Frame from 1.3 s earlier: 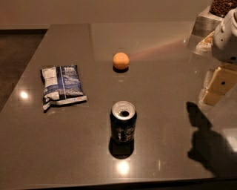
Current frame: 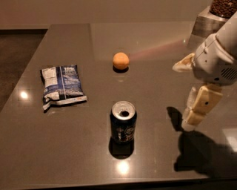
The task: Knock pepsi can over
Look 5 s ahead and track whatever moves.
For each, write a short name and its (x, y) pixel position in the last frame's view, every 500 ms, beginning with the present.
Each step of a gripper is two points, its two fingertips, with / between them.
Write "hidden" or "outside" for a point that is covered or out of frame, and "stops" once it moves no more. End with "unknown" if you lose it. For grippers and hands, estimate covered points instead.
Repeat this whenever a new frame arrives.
dark blue Pepsi can: (123, 123) (123, 123) (123, 123) (123, 123) (123, 123) (123, 123) (123, 123) (123, 121) (128, 111) (134, 100) (145, 98)
robot gripper: (173, 68)/(187, 129) (161, 73)/(175, 134) (149, 78)/(164, 139) (137, 83)/(152, 145) (130, 87)/(145, 150) (125, 91)/(141, 153) (119, 95)/(135, 153) (120, 101)/(126, 138) (125, 95)/(127, 122) (131, 85)/(132, 110) (144, 85)/(145, 109)

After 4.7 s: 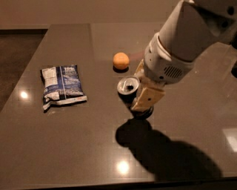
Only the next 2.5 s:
dark blue Pepsi can: (135, 98) (147, 98) (155, 99) (158, 103) stops
robot gripper: (133, 83)/(133, 109) (146, 86)/(148, 109) (152, 89)/(157, 110) (156, 94)/(161, 115) (156, 92)/(167, 124) (155, 88)/(171, 131)

